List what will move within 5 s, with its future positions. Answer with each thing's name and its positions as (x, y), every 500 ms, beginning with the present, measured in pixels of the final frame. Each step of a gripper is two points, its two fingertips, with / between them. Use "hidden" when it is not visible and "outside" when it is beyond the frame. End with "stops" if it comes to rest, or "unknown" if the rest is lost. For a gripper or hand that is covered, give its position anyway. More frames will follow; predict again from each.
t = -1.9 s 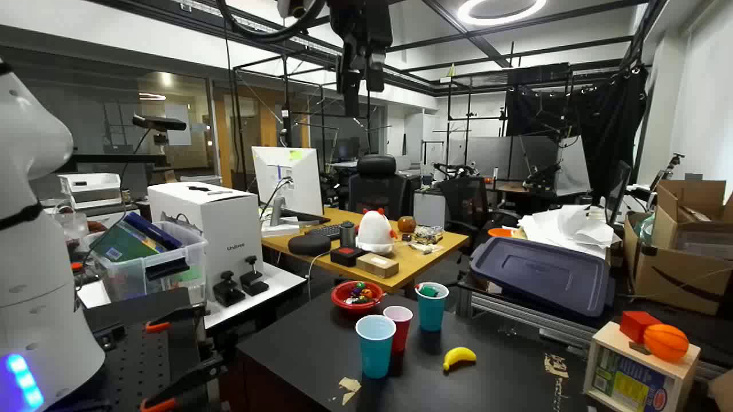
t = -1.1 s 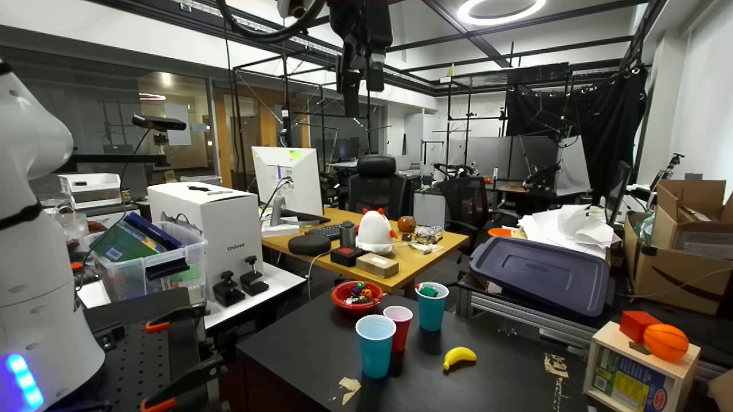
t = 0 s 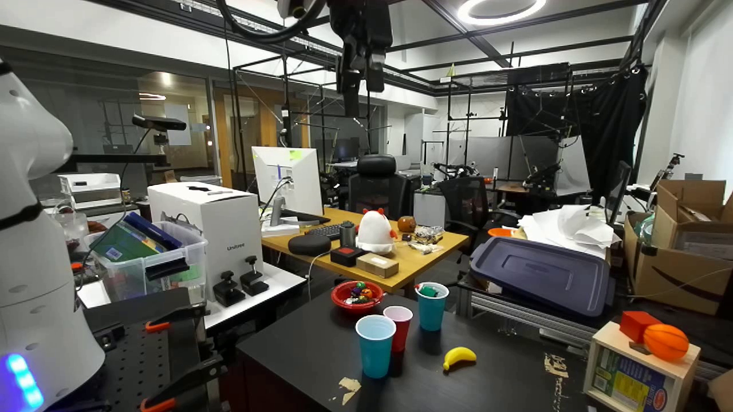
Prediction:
gripper: (378, 92)/(354, 116) (379, 115)/(355, 132) (377, 162)/(355, 165) (371, 188)/(351, 187) (371, 206)/(353, 203) (370, 223)/(352, 219) (364, 237)/(347, 231) (368, 241)/(351, 235) (368, 241)/(350, 235) (368, 241)/(350, 235) (367, 247)/(350, 240)

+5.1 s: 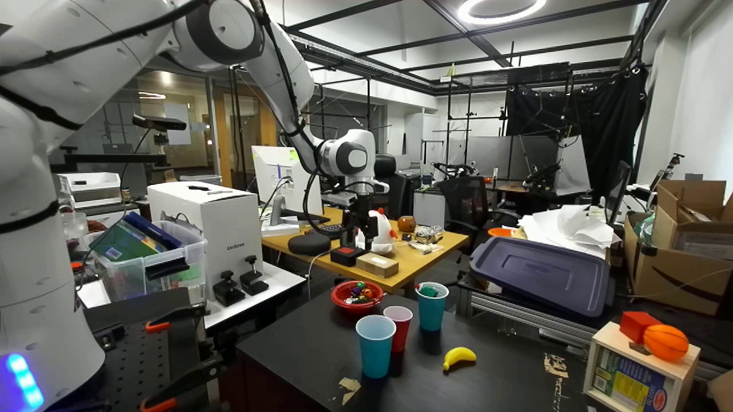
cluster of colorful beads: (361, 291) (361, 291) (361, 291) (360, 291) (358, 291) (356, 290) (354, 289) (353, 287) (353, 280) stops
gripper: (368, 249)/(351, 242) (368, 275)/(353, 265) (369, 292)/(356, 280) (373, 296)/(360, 283) (369, 296)/(356, 284) (361, 293)/(356, 287) (360, 294)/(355, 288) (360, 288)/(354, 282) (361, 277)/(355, 272) stops

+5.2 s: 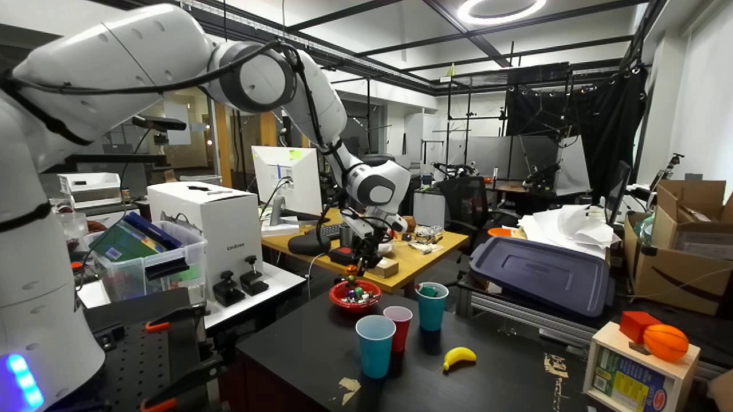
teal plastic cup: (376, 346) (376, 346) (376, 346) (376, 346) (376, 346) (372, 346) (356, 348) (346, 351) (340, 354) stops
cluster of colorful beads: (352, 275) (353, 277) (356, 281) (358, 287) (365, 300) (373, 312) hidden hidden hidden hidden hidden
gripper: (360, 275)/(354, 268) (359, 279)/(354, 270) (362, 286)/(358, 276) (372, 289)/(370, 280) (374, 302)/(373, 293) (390, 314)/(389, 307) (395, 318)/(394, 308) (395, 315)/(392, 300) (379, 307)/(374, 291) (357, 301)/(345, 286) (344, 308)/(325, 295)

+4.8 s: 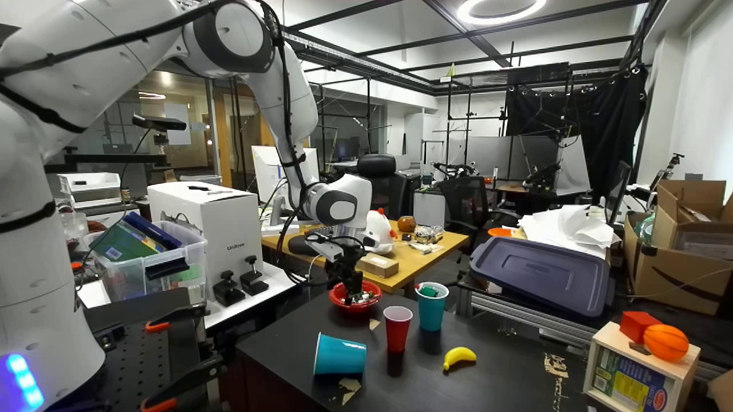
teal plastic cup: (339, 355) (339, 353) (339, 351) (341, 352) (342, 353) (345, 352) (349, 349) (345, 338) (338, 326) (330, 313) (328, 314)
gripper: (349, 303)/(332, 289) (341, 316)/(318, 305) (340, 322)/(312, 320) (332, 324)/(304, 323) (342, 340)/(313, 341) (354, 344)/(334, 349) (354, 347)/(348, 349) (361, 331)/(360, 331) (353, 309)/(352, 309) (337, 312)/(336, 312) (331, 325)/(330, 324)

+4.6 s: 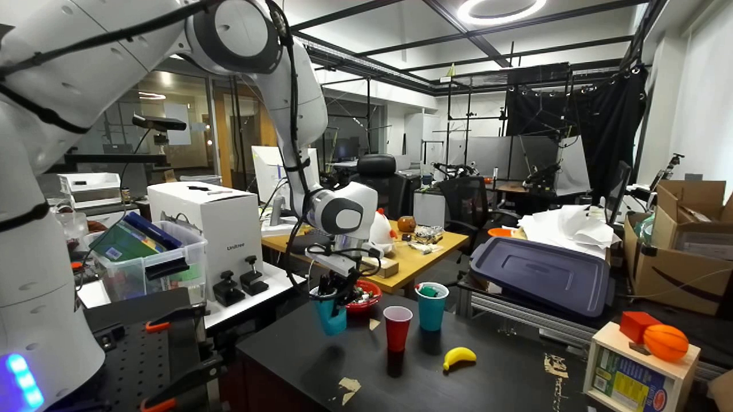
gripper: (335, 315)/(334, 314) (331, 326)/(330, 325) (334, 330)/(327, 323) (341, 329)/(323, 311) (352, 306)/(331, 289) (362, 274)/(340, 263) (364, 271)/(344, 262) (359, 279)/(343, 268) (358, 282)/(350, 268) (360, 285)/(355, 271) (363, 296)/(359, 281)

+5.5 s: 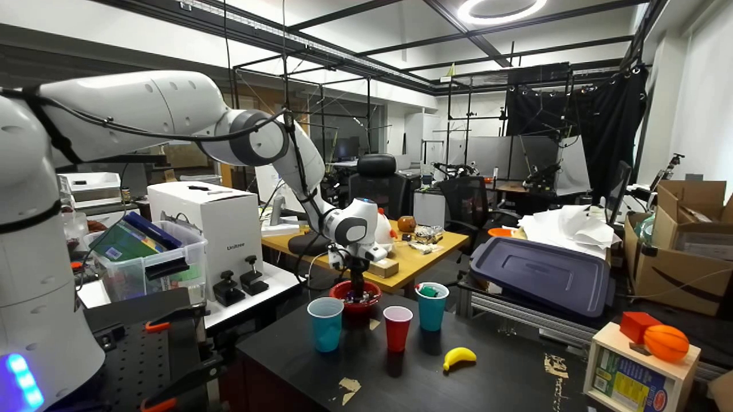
gripper: (357, 304)/(354, 289) (362, 302)/(359, 289) (363, 300)/(361, 295) (355, 301)/(352, 290) (352, 298)/(349, 285) (350, 300)/(349, 294) (348, 295)/(348, 295) (349, 294)/(349, 294) (344, 294)/(344, 288) (345, 291)/(347, 278) (339, 294)/(340, 281)

